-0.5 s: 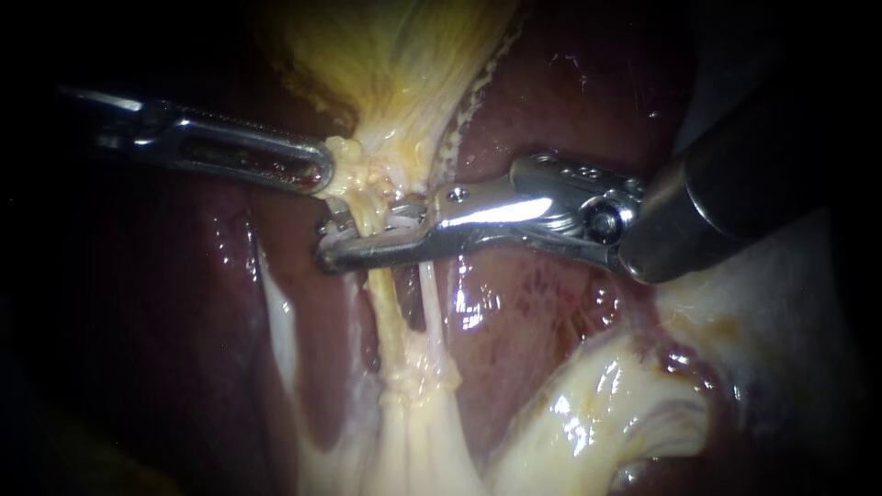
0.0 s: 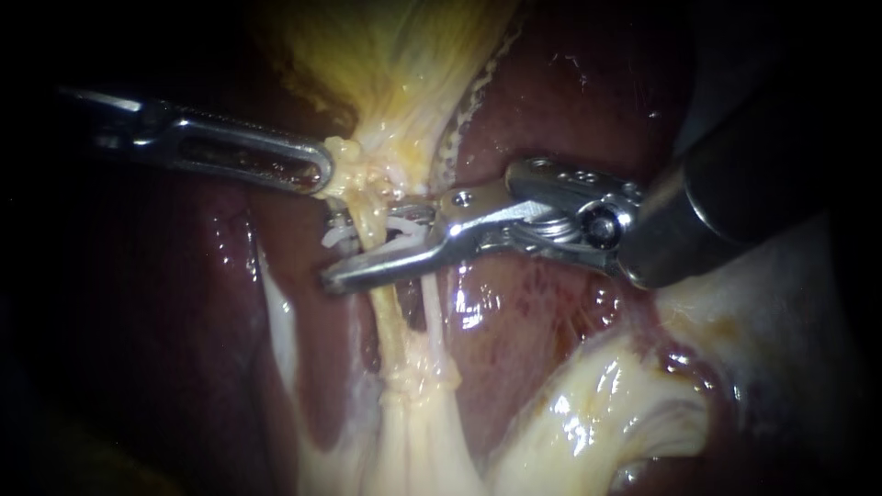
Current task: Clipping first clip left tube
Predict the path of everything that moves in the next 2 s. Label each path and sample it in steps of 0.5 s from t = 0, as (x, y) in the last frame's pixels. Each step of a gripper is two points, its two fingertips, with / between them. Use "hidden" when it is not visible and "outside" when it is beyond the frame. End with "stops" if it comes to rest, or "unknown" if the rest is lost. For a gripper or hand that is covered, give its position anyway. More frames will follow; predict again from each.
white surgical clip: (375, 241) (371, 336) (386, 364) stops
right gripper: (328, 220)/(325, 282) (321, 313)/(332, 383) (331, 342)/(350, 417) (329, 353)/(337, 398) (328, 360)/(329, 386)

